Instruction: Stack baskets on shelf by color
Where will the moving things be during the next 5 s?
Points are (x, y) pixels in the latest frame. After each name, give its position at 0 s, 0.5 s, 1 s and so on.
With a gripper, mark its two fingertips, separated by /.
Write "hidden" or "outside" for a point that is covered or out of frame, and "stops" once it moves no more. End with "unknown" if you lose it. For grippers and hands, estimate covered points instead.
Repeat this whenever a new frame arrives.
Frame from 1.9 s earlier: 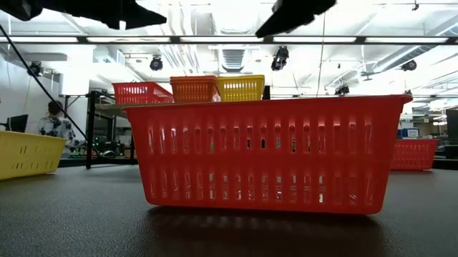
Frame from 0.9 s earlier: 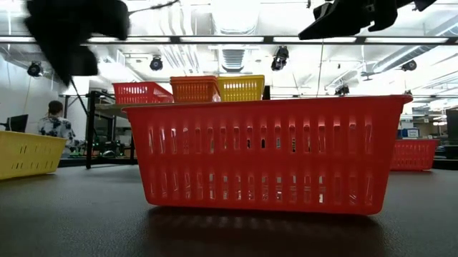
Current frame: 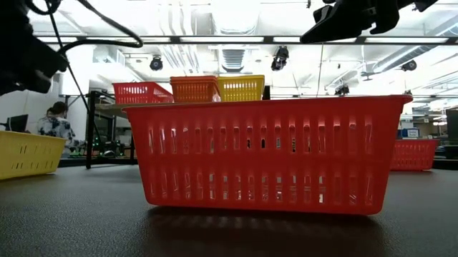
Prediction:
yellow plastic basket: (16, 155) (16, 155) (28, 140) (100, 86) (187, 23) (237, 4) (250, 27) (246, 55) (243, 61) (241, 69) (240, 71)
left gripper: (0, 132)/(0, 128) (0, 141)/(0, 138) (0, 114)/(0, 111) outside outside outside outside (243, 52)/(245, 49) (241, 57)/(244, 55) (240, 56)/(243, 54) (248, 51)/(250, 49)
right gripper: (300, 39)/(302, 43) (301, 41)/(303, 46) (311, 55)/(315, 59) (313, 58)/(317, 62) (313, 58)/(316, 62) (324, 61)/(328, 65) (338, 57)/(341, 62) (347, 52)/(349, 57) stops

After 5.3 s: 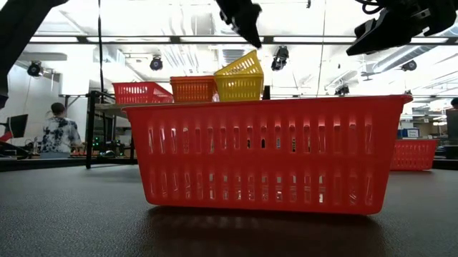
yellow plastic basket: (240, 71) (239, 78) (238, 84) (238, 84) (238, 84) (238, 84) (238, 84) hidden (238, 84) stops
red plastic basket: (267, 153) (267, 153) (267, 153) (267, 153) (267, 153) (259, 149) (241, 110) (219, 47) (185, 12) (172, 32) (160, 53)
left gripper: (258, 49)/(261, 46) (252, 33)/(255, 30) (237, 19)/(240, 15) (207, 10)/(210, 6) (199, 5)/(202, 2) (194, 2)/(197, 0) outside outside outside outside outside
right gripper: (346, 51)/(348, 56) (339, 47)/(342, 51) (329, 43)/(332, 47) (315, 47)/(324, 50) (331, 77)/(363, 74) (326, 110)/(374, 114) (294, 96)/(327, 108) (252, 29)/(257, 32) (185, 0)/(189, 0) (172, 20)/(176, 21) (160, 41)/(164, 43)

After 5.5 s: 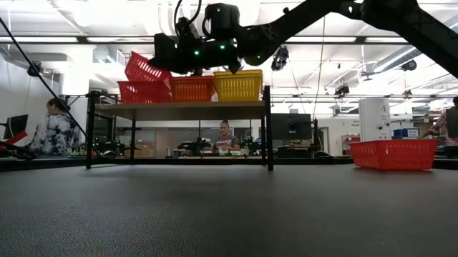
red plastic basket: (148, 73) (146, 84) (145, 90) stops
red plastic basket: (394, 154) (394, 154) (394, 154) (394, 154) (394, 154) (394, 154) (394, 154) (394, 154) (394, 154) (390, 154) (369, 153)
left gripper: outside outside outside (141, 59)/(145, 57) (134, 86)/(137, 84) (130, 88)/(133, 86) (136, 72)/(140, 71) (147, 54)/(152, 52) (158, 44)/(163, 42) (162, 38)/(167, 34) (166, 33)/(171, 28)
right gripper: (148, 61)/(151, 64) (183, 29)/(186, 33) (227, 15)/(230, 19) (284, 27)/(288, 29) (293, 51)/(297, 54) (296, 57)/(300, 59) (306, 70)/(310, 71) (349, 100)/(356, 96) (379, 126)/(392, 130) (374, 139)/(383, 142) (347, 139)/(355, 137)

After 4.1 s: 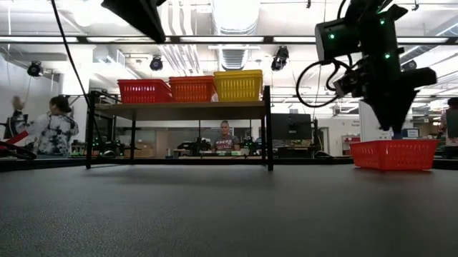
red plastic basket: (394, 154) (389, 154) (351, 152) (296, 151) (291, 155) (291, 155) (273, 120) (230, 34) (168, 34) (151, 61) (148, 72)
left gripper: (160, 43)/(165, 40) (163, 37)/(168, 33) (168, 32)/(173, 28) (191, 22)/(196, 18) (238, 49)/(244, 43) (269, 126)/(275, 117) (255, 115)/(260, 105) (215, 25)/(219, 21) (163, 26)/(166, 23) (149, 55)/(151, 52) (146, 64)/(149, 62)
right gripper: (384, 131)/(398, 138) (372, 141)/(379, 143) (330, 130)/(341, 128) (278, 105)/(302, 102) outside outside outside outside outside outside outside

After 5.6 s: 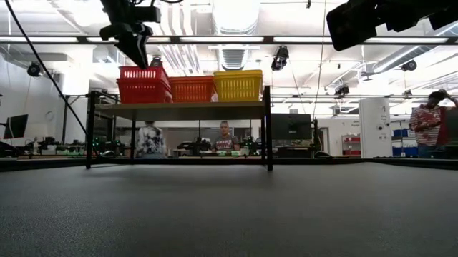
left gripper: (144, 69)/(148, 67) (155, 60)/(159, 57) (160, 25)/(163, 22) (141, 4)/(143, 1) (107, 1)/(109, 0) (97, 0)/(98, 0) (104, 15)/(102, 11) (111, 29)/(109, 24) (114, 37)/(113, 32) (116, 44)/(115, 39) (117, 48)/(116, 43)
right gripper: outside outside (321, 52)/(330, 59) (336, 52)/(345, 61) (365, 32)/(371, 40) (376, 30)/(382, 36) stops

